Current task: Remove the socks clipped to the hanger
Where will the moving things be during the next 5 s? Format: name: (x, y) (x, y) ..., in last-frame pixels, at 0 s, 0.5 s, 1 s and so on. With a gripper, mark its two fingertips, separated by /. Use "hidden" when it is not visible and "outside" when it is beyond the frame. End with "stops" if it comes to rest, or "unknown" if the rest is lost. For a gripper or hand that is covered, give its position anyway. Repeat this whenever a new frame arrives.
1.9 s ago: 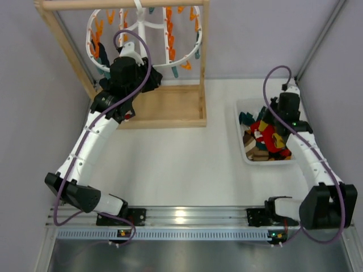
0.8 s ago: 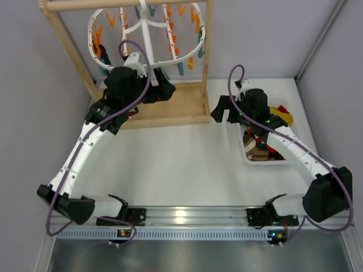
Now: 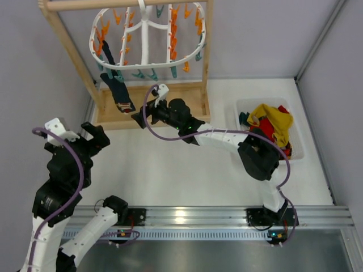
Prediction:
navy Christmas sock: (119, 93) (115, 94) (126, 102) (145, 108) (168, 111) (173, 115) (173, 117) (199, 134) (252, 119) (271, 122) (273, 124)
navy Christmas sock: (110, 60) (110, 60) (110, 62) (103, 76) (104, 87) (107, 93) (108, 92) (109, 92) (110, 91) stops
robot's left gripper: (77, 138)/(100, 126) (82, 149)/(103, 136) (89, 140)/(111, 129) (105, 108)/(128, 101) (133, 95)/(153, 91) (148, 84)/(163, 80) (153, 78)/(157, 76) (153, 79)/(159, 77) (154, 90)/(172, 87) (118, 115)/(140, 110) (101, 132)/(124, 124)
robot's right gripper: (131, 117)/(145, 105) (116, 109)/(119, 106) (134, 121)/(134, 121) (152, 121)/(152, 121) (176, 121)/(176, 121) (179, 126)/(179, 126) (179, 128)/(179, 128) (195, 131)/(195, 131) (267, 113)/(267, 113) (260, 126)/(260, 126) (260, 113)/(271, 117)

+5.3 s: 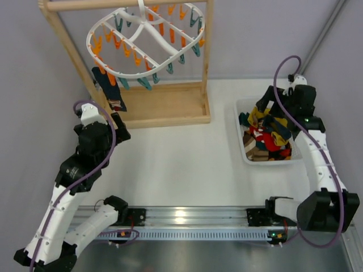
navy Christmas sock: (110, 89) (110, 89) (110, 89) (110, 88) (117, 96) (137, 105) (159, 112) (169, 115) (170, 117) (168, 117) (178, 138)
robot's left gripper: (101, 132)/(124, 124) (111, 135)/(132, 125) (79, 140)/(102, 127) (72, 149)/(93, 134) (77, 150)/(98, 136) (78, 150)/(99, 136) (113, 128)/(133, 124) (142, 95)/(161, 95) (152, 84)/(169, 83) (156, 80)/(166, 79) (160, 80)/(165, 79)
robot's right gripper: (258, 103)/(275, 108) (201, 140)/(209, 129) (142, 120)/(154, 110) (116, 108)/(127, 99) (119, 114)/(119, 114) (139, 122)/(139, 122) (164, 131)/(164, 131) (170, 134)/(170, 134) (171, 135)/(171, 135) (170, 138)/(170, 138) (172, 143)/(172, 143)

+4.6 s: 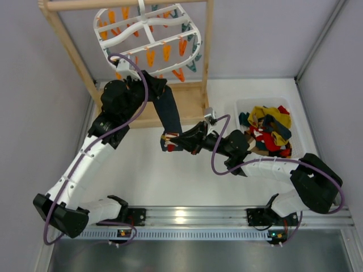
navy Christmas sock: (168, 117) (182, 145) (215, 134) (253, 118) (265, 117) (269, 120) (272, 123) (274, 124) stops
robot's left gripper: (159, 80)/(165, 79) (160, 80)/(165, 80) (144, 89)/(162, 86) (126, 115)/(146, 111) (118, 137)/(140, 136) (112, 141)/(134, 138) (105, 141)/(127, 136) (101, 142)/(122, 135) (116, 145)/(137, 141) (114, 144)/(135, 141) (110, 144)/(131, 141)
robot's right gripper: (170, 138)/(170, 138) (176, 146)/(176, 146) (210, 128)/(210, 128) (255, 111)/(256, 111) (266, 103)/(266, 103) (264, 121)/(265, 121) (263, 116)/(271, 123) (267, 114)/(285, 122) (263, 128)/(287, 127) (283, 139)/(311, 140) (285, 144)/(313, 145)

